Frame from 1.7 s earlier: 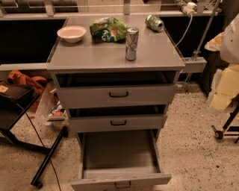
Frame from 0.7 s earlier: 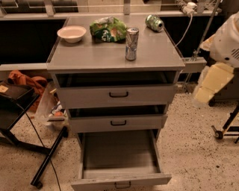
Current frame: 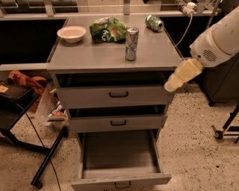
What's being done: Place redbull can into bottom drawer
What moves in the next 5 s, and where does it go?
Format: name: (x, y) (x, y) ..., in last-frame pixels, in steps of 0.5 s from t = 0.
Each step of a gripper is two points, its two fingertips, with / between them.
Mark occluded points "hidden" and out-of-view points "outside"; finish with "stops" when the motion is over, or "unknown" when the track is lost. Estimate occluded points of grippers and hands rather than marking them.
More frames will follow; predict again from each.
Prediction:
robot gripper with yellow fingers: (168, 88)/(190, 46) (162, 81)/(190, 45) (155, 75)/(185, 43) (149, 69)/(179, 41) (140, 62)/(170, 38) (132, 57)/(162, 35) (125, 53)/(154, 34) (120, 50)/(148, 32) (114, 47)/(142, 31) (114, 44)/(136, 32) (117, 43)/(128, 34)

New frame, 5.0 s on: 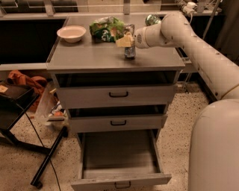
silver and blue Red Bull can: (130, 41) (132, 40) (137, 42) (143, 49) (147, 65) (144, 84) (142, 102) (140, 110) (139, 112) (141, 121) (144, 138)
robot gripper with yellow fingers: (117, 43)/(128, 34) (121, 42)/(132, 32) (126, 43)/(138, 34) (131, 50)/(143, 41) (134, 66)/(146, 57) (133, 84)/(144, 77) (131, 102)/(141, 97) (131, 109)/(140, 105) (130, 111)/(139, 106) (131, 119)/(141, 115) (135, 136)/(144, 133)

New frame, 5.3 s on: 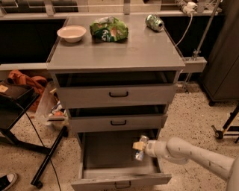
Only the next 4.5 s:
silver and blue Red Bull can: (142, 148) (136, 157) (132, 162) (132, 162) (132, 162) (124, 160) (112, 156) stops
robot gripper with yellow fingers: (133, 145)/(142, 143) (129, 155)/(136, 151) (125, 159)/(132, 156) (125, 159)/(132, 156) (124, 160)/(132, 156) (123, 155)/(137, 155) (124, 151)/(141, 153) (128, 148)/(145, 151) (135, 147)/(153, 150) (148, 145)/(168, 150)

